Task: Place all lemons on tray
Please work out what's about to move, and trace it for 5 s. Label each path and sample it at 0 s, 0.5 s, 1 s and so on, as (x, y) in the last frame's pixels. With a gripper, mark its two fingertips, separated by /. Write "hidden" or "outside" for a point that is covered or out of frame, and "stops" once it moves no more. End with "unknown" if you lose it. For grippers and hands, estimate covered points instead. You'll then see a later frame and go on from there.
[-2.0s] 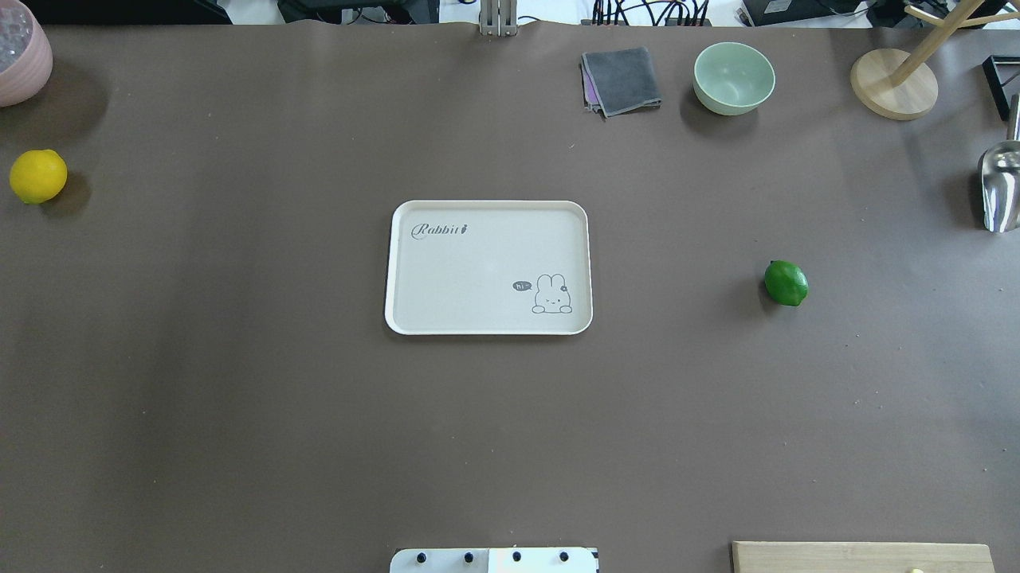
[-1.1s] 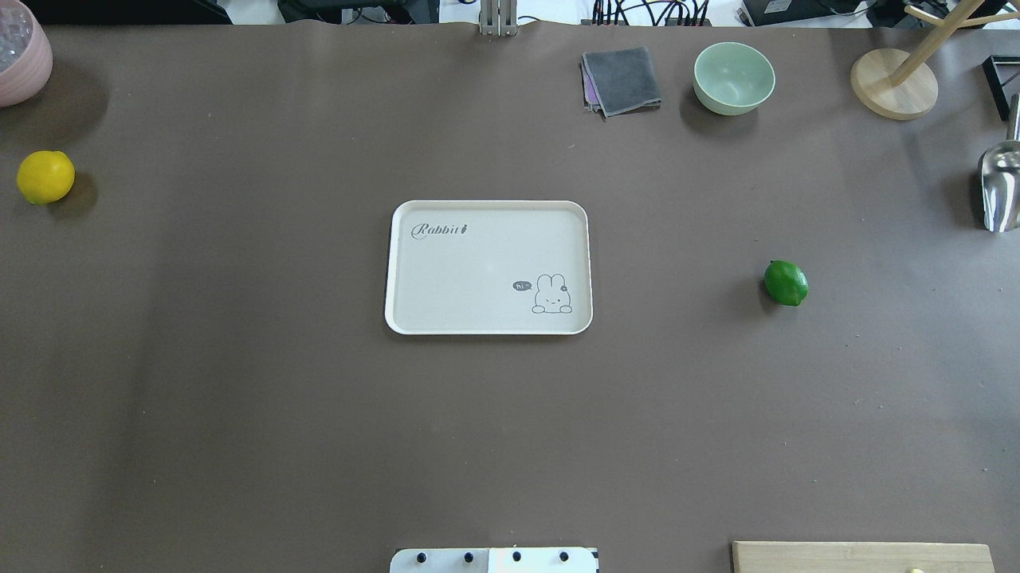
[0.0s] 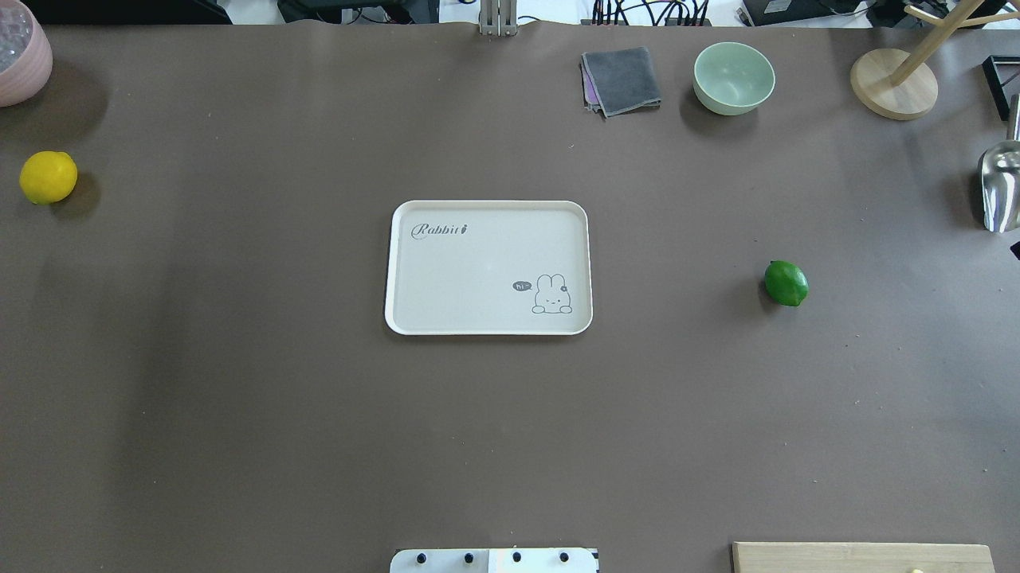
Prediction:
yellow lemon: (48, 177) (48, 177) (48, 177) (48, 177) (48, 177) (48, 177) (52, 177) (64, 179) (102, 168) (205, 187) (352, 231)
robot's left gripper: outside outside/(26, 175) outside/(27, 184) outside/(39, 169) outside/(42, 174) (10, 160)/(59, 178) (23, 173)/(71, 189) (51, 181)/(86, 191) (89, 169)/(126, 171) (195, 195)/(230, 185) (344, 241)/(379, 224)
robot's right gripper: (1017, 256)/outside (981, 246)/outside (975, 247)/outside (975, 247)/outside (975, 248)/outside (975, 247)/outside (975, 247)/outside (975, 247)/outside (973, 246)/outside (970, 242)/(1018, 234) (945, 232)/(996, 225)

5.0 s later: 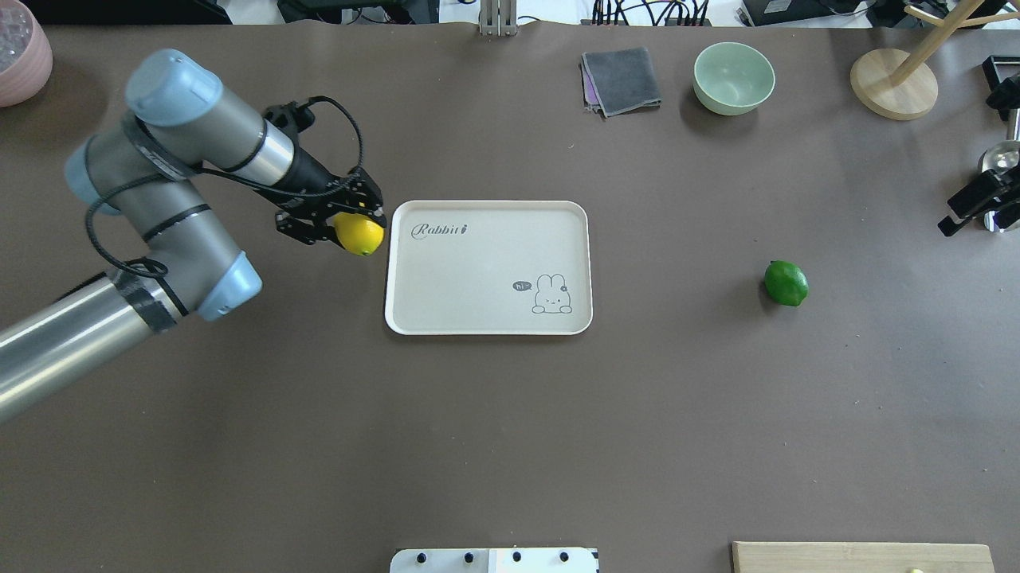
yellow lemon: (357, 232) (438, 258) (449, 266) (439, 264) (447, 264) stops
green lime: (786, 283) (786, 283) (786, 283) (786, 283) (786, 283) (786, 283) (786, 283) (777, 281) (735, 267) (639, 244) (600, 247)
robot's left gripper: (350, 243)/(384, 225) (424, 272)/(469, 245) (395, 252)/(441, 223) (253, 194)/(300, 173) (145, 180)/(193, 174) (124, 182)/(174, 180) stops
robot's right gripper: (944, 232)/(995, 225) (937, 231)/(988, 224) (910, 216)/(963, 212) (841, 230)/(899, 229) (775, 263)/(835, 259) (770, 282)/(817, 264) (774, 297)/(815, 279) (770, 303)/(796, 291) (724, 282)/(753, 276) (619, 255)/(650, 255) (540, 245)/(574, 248)

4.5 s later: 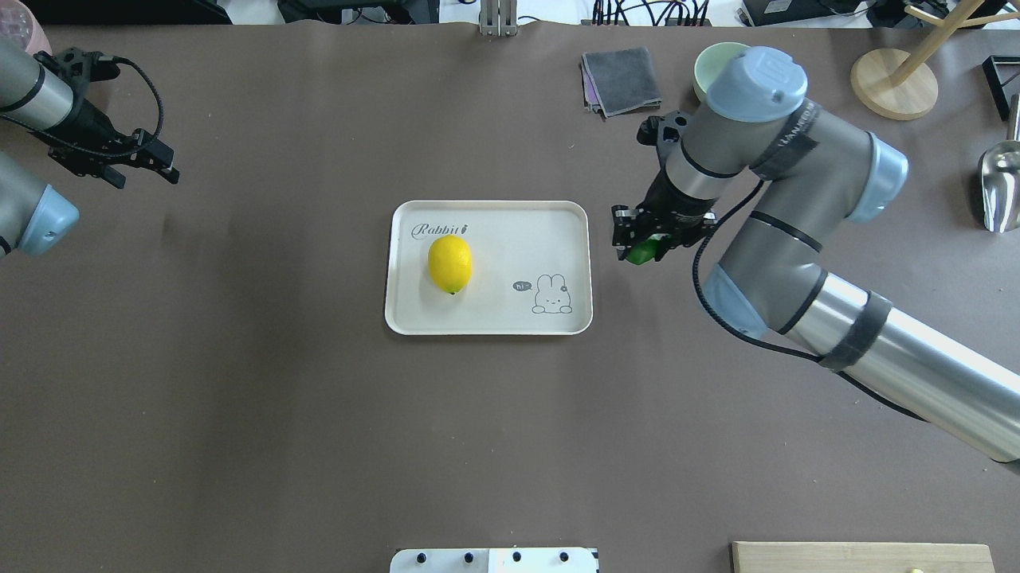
green lime: (641, 244) (602, 246) (563, 249) (561, 250) stops
robot's left gripper: (124, 182)/(174, 179) (124, 182)/(174, 179) (125, 182)/(175, 179) (125, 179)/(175, 176) (78, 151)/(128, 146) outside/(6, 121) outside outside outside outside outside
robot's right gripper: (625, 256)/(656, 256) (541, 245)/(575, 248) (520, 238)/(577, 243) (531, 235)/(589, 240) (636, 205)/(693, 210) (790, 178)/(845, 179) (942, 216)/(998, 210) outside outside outside outside

